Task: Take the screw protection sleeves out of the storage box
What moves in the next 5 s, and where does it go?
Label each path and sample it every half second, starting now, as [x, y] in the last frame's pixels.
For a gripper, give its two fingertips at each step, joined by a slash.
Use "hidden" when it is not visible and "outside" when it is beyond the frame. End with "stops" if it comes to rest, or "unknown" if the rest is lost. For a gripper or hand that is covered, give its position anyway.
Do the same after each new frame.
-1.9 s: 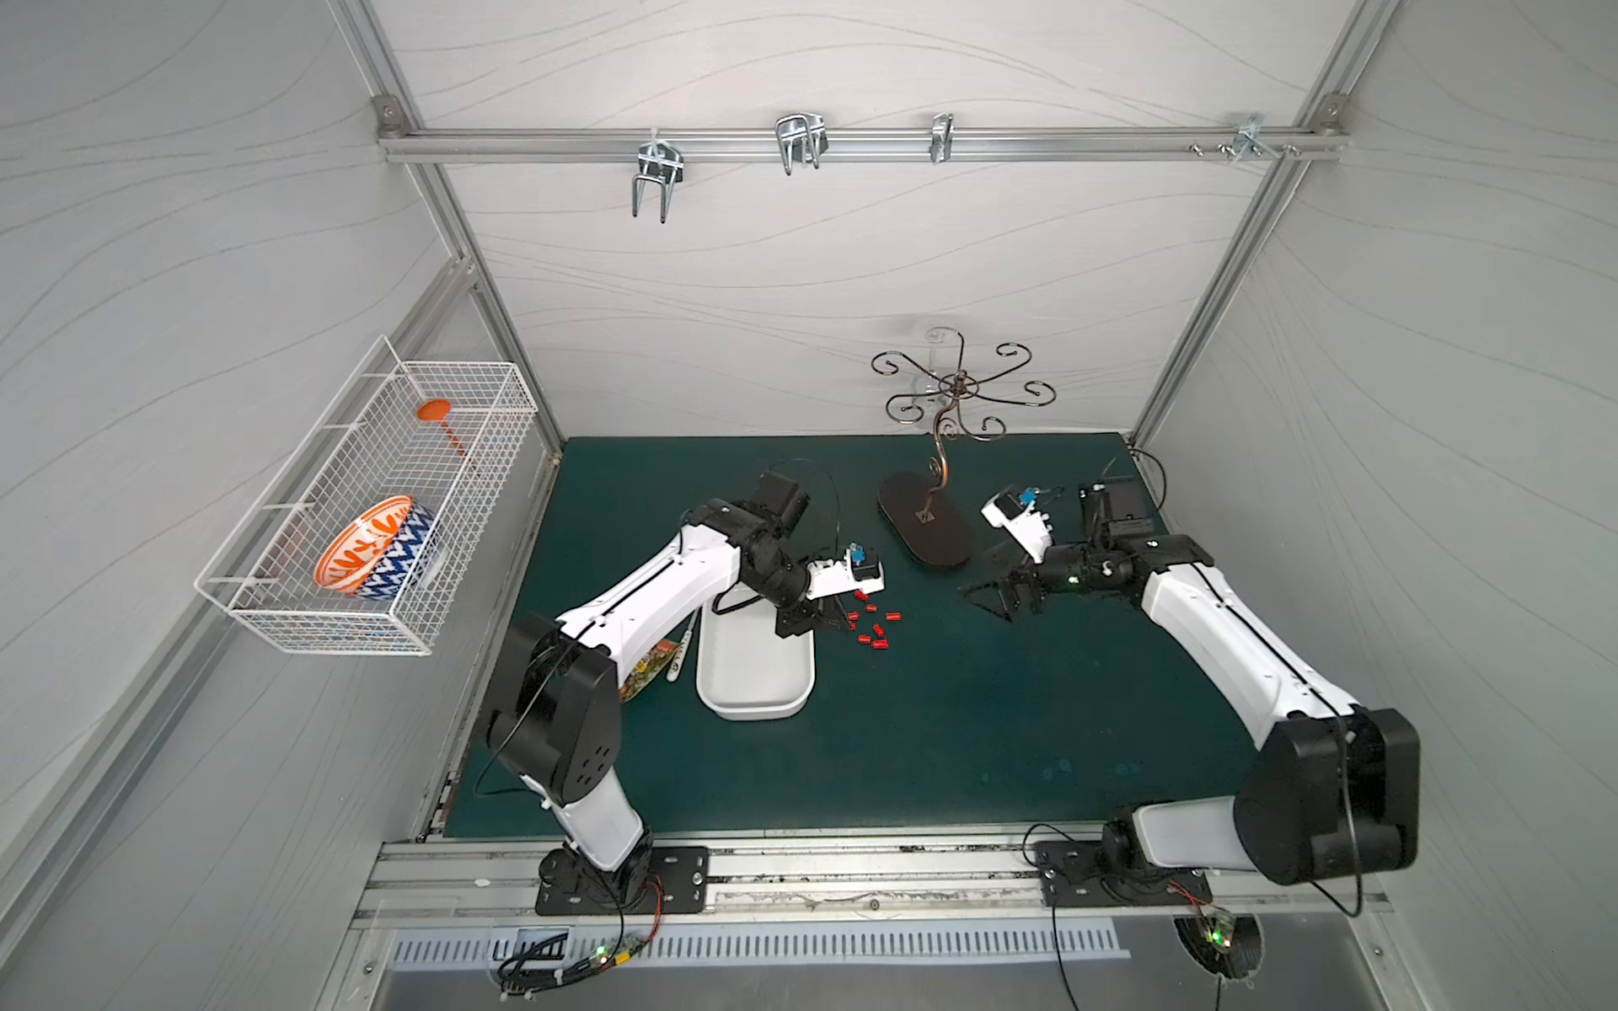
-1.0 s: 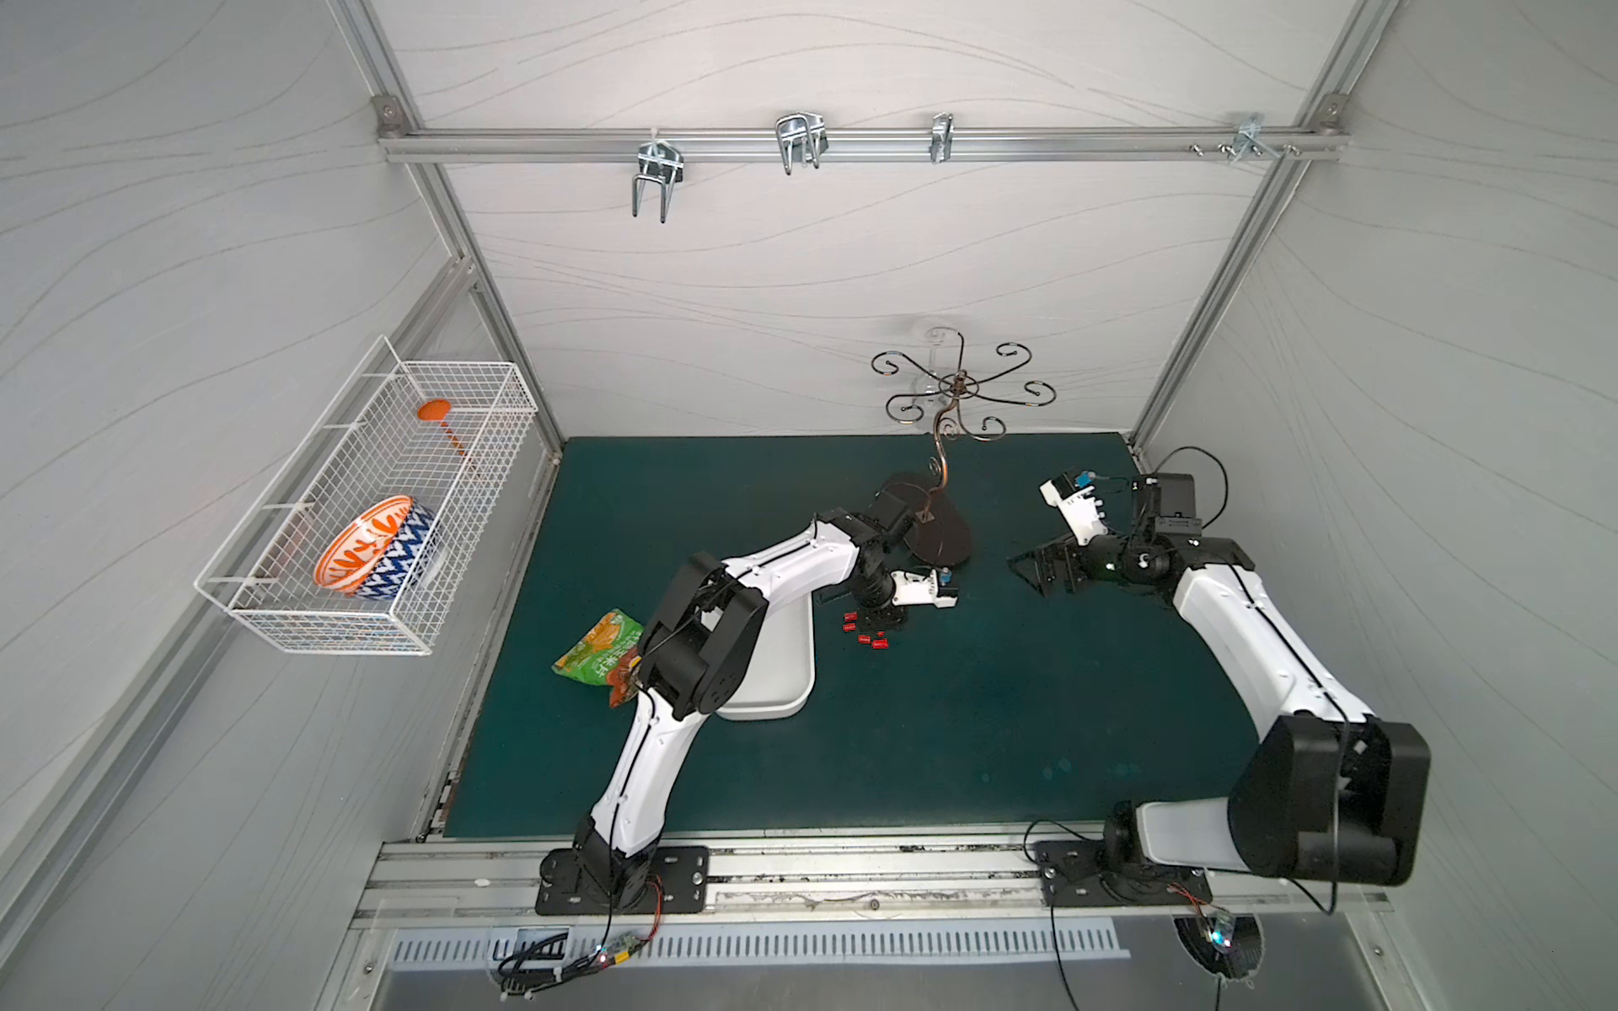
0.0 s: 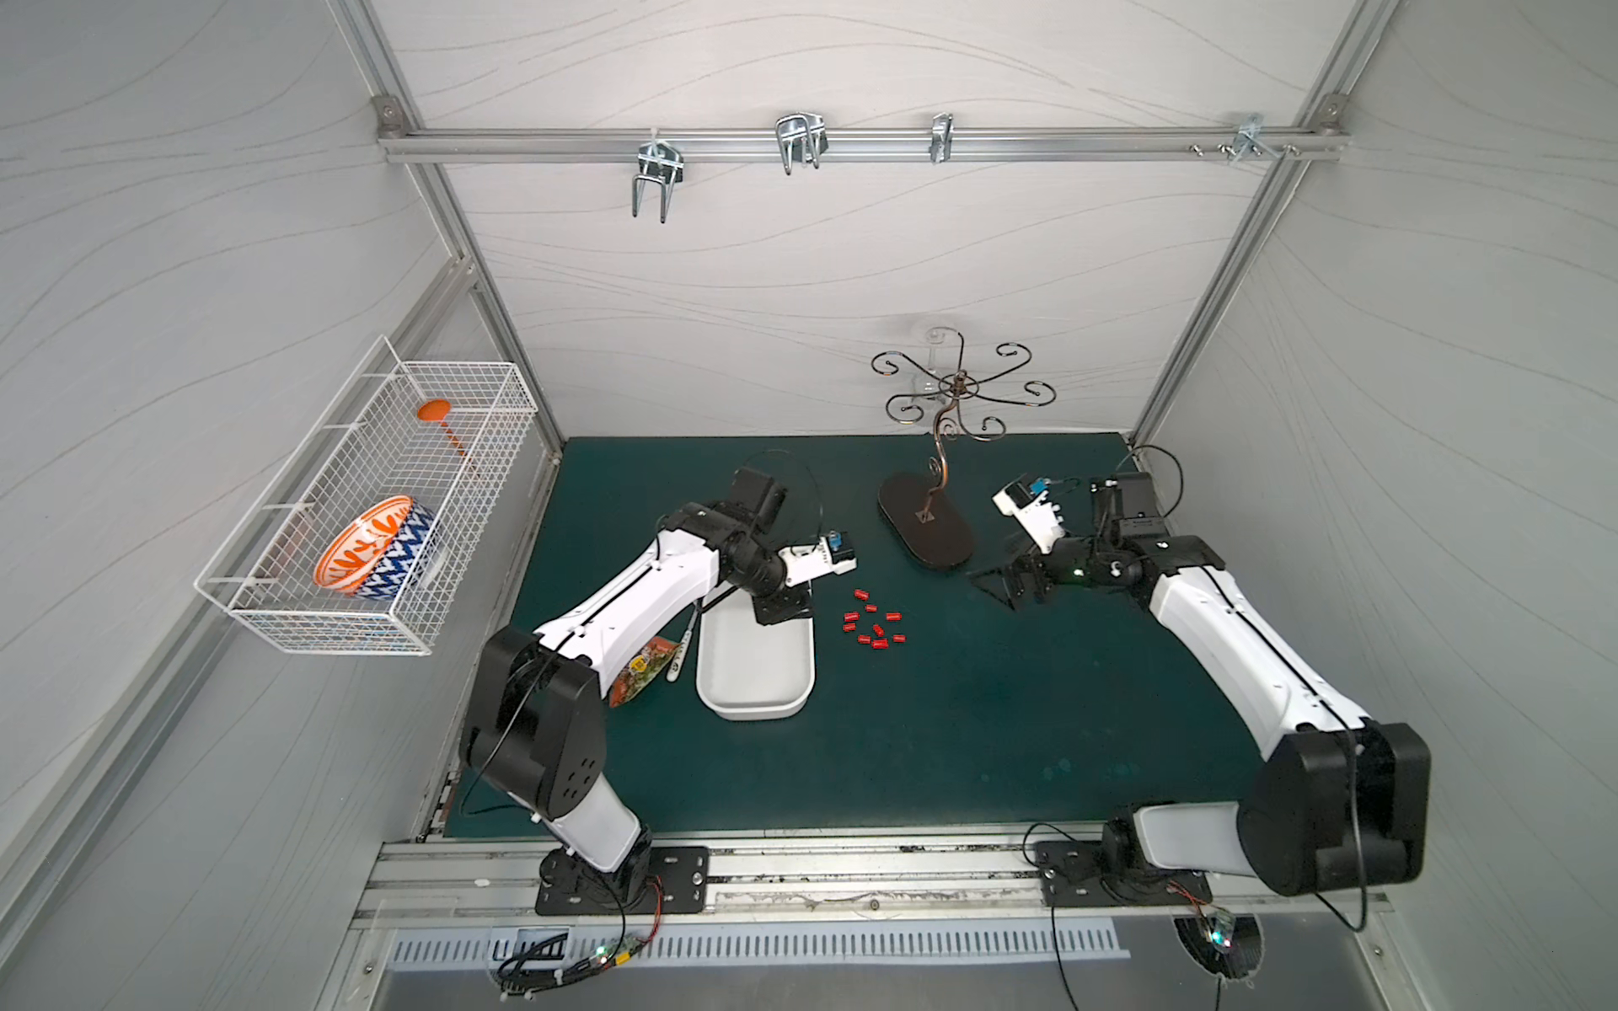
left gripper: [794, 619]/[789, 609] [765, 619]/[756, 609] [769, 609]/[761, 599] [780, 602]/[775, 590] [783, 600]/[779, 587] [779, 607]/[776, 599] [774, 603]/[771, 598] [788, 595]/[786, 590] [844, 594]/[842, 589] [851, 598]/[848, 593] [831, 596]/[827, 587]
right gripper: [968, 581]/[981, 571] [876, 645]/[888, 635] [882, 632]/[895, 622] [897, 618]/[909, 610] [898, 614]/[910, 607] [898, 614]/[910, 607] [908, 607]/[920, 599] [925, 593]/[938, 584] [951, 573]/[963, 563] [952, 574]/[965, 564] [935, 586]/[948, 576]

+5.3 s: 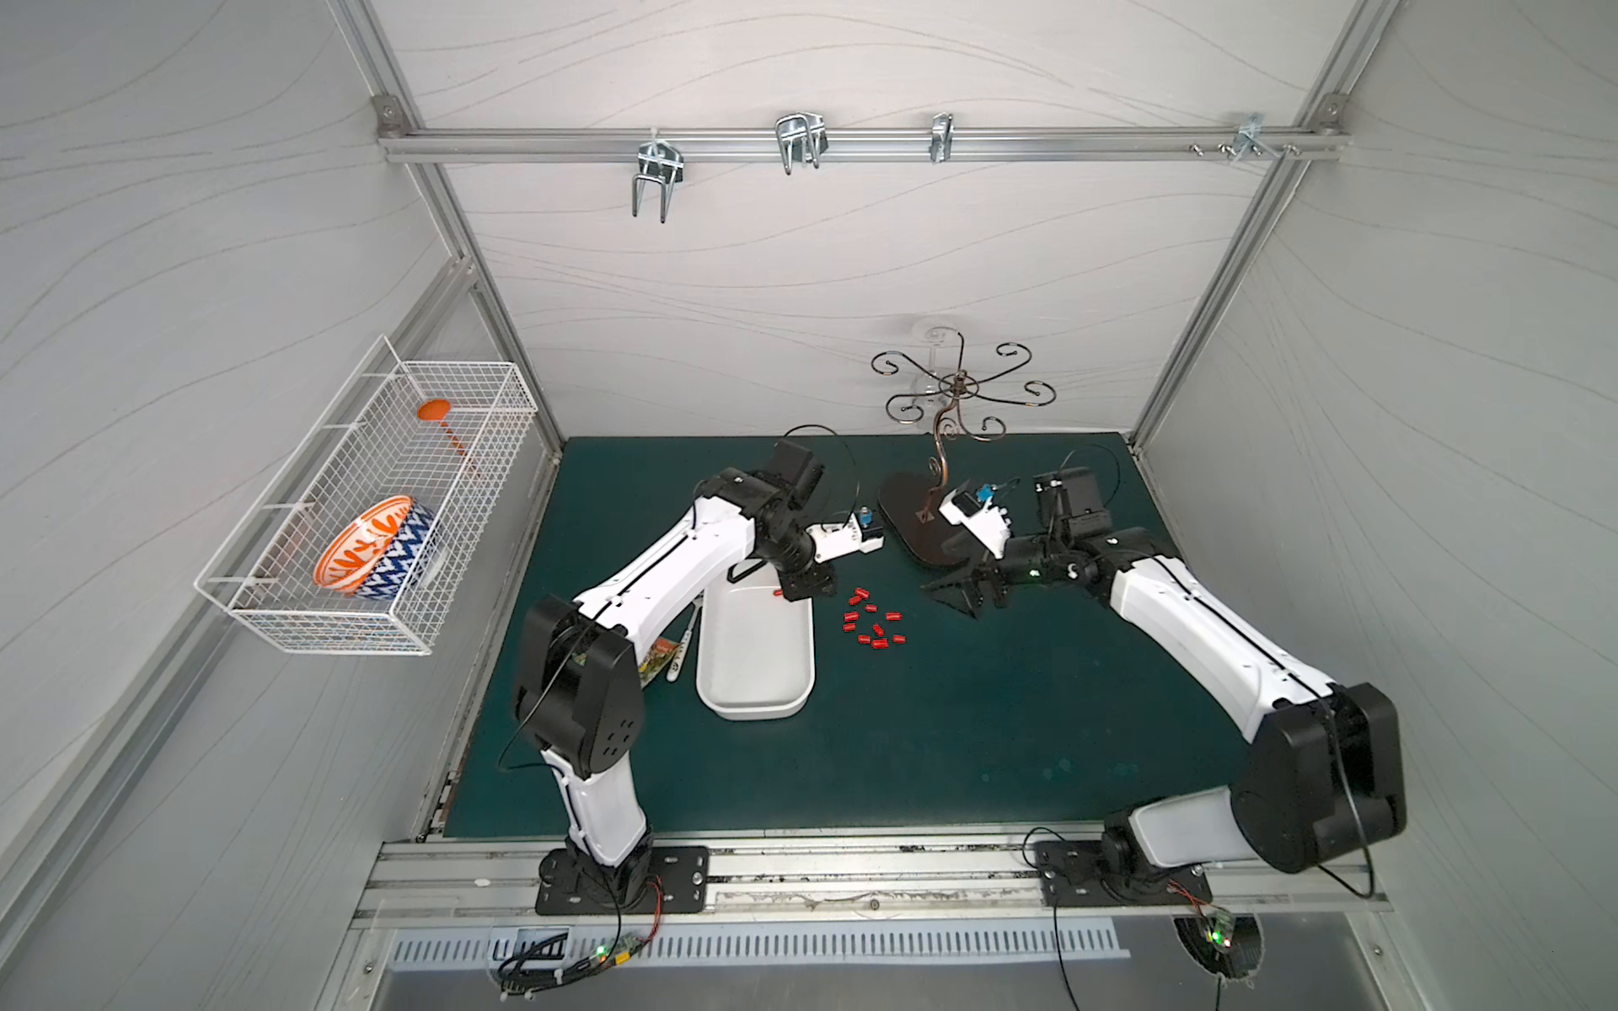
red screw protection sleeve: [779, 591] [779, 591] [779, 591] hidden hidden hidden hidden hidden [882, 612] stops
left gripper: [819, 594]/[814, 584] [779, 616]/[771, 606] [766, 617]/[758, 607] [777, 601]/[770, 591] [783, 597]/[780, 592] [774, 599]/[771, 594] [822, 606]/[820, 601] [862, 609]/[859, 604] [877, 609]/[872, 600] [868, 607]/[863, 597] [785, 614]/[777, 604]
right gripper: [925, 594]/[938, 584] [896, 620]/[909, 610] [896, 618]/[908, 610] [918, 596]/[930, 589] [918, 596]/[931, 589] [920, 596]/[933, 589] [931, 615]/[944, 607] [955, 605]/[968, 598] [966, 594]/[979, 586] [963, 596]/[976, 589] [892, 634]/[905, 624]

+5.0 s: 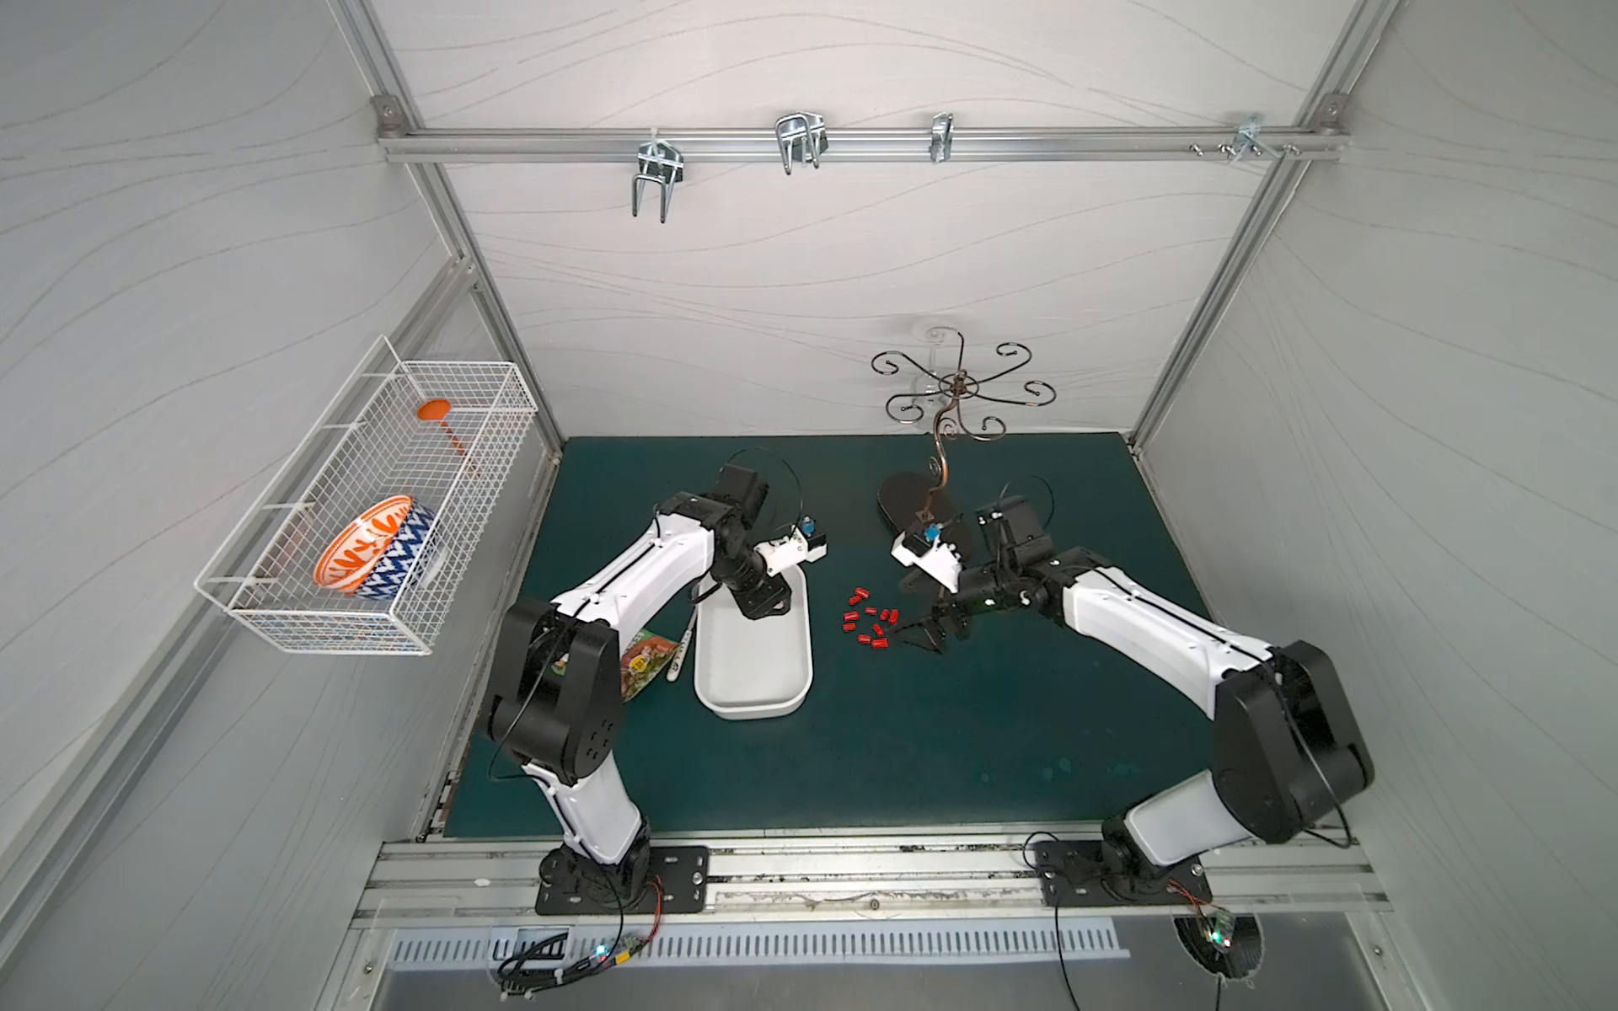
red screw protection sleeve: hidden [784, 599] hidden hidden hidden hidden hidden hidden hidden hidden [875, 599]
left gripper: [779, 614]/[771, 604] [775, 614]/[769, 602] [777, 608]/[773, 595] [781, 599]/[779, 592] [779, 601]/[779, 595] [784, 591]/[782, 586] [838, 598]/[838, 593] [875, 607]/[875, 602] [875, 604]/[872, 594] [870, 602]/[867, 591] [791, 627]/[786, 616]
right gripper: [887, 637]/[900, 627] [858, 644]/[871, 634] [851, 644]/[864, 634] [860, 637]/[873, 627] [863, 635]/[876, 625] [883, 618]/[896, 607] [935, 577]/[947, 569] [961, 561]/[973, 551] [961, 561]/[973, 551] [963, 561]/[976, 551] [983, 551]/[1004, 546]

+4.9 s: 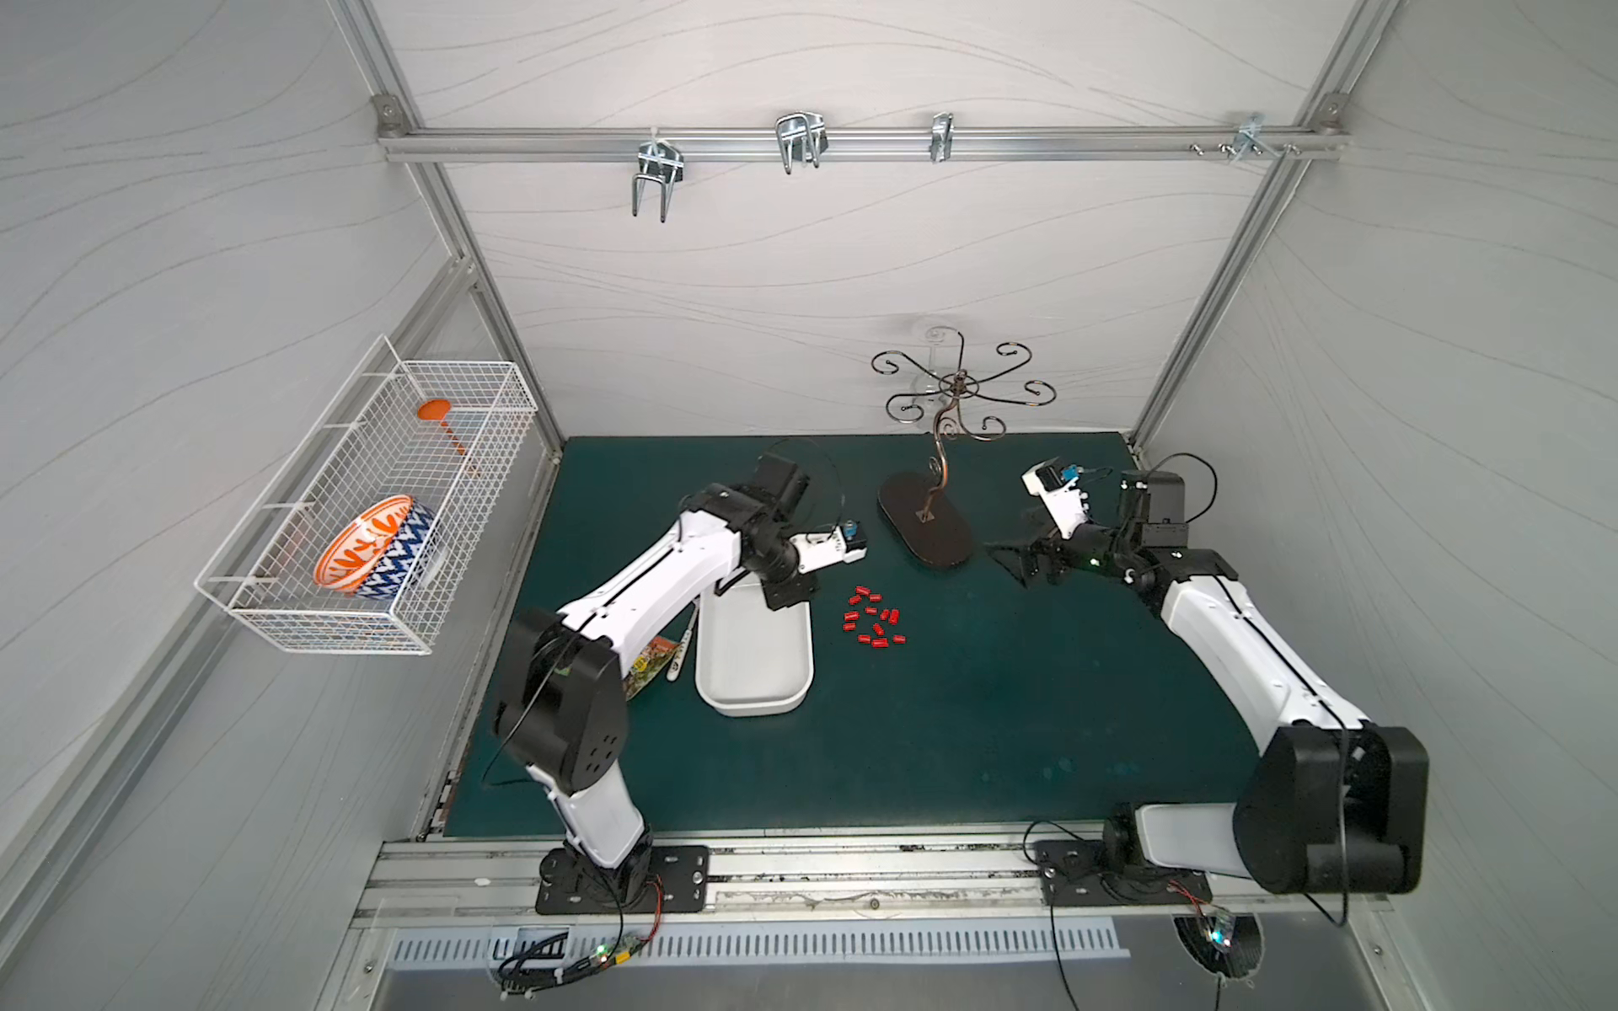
white storage box: [753, 639] [756, 634] [760, 613] [764, 596] stops
left gripper: [801, 604]/[796, 594] [748, 720]/[746, 705] [765, 691]/[764, 680] [768, 664]/[766, 656] [716, 646]/[703, 637] [688, 625]/[668, 619] [686, 605]/[663, 602] [689, 603]/[667, 601] [696, 598]/[677, 596] stops
right gripper: [983, 551]/[1004, 546] [981, 551]/[1004, 546] [982, 552]/[1005, 546] [990, 552]/[1013, 544] [1025, 547]/[1048, 537] [1049, 547]/[1072, 539] [1024, 565]/[1048, 560] [992, 590]/[1013, 585] [1012, 584]/[1019, 567] stops

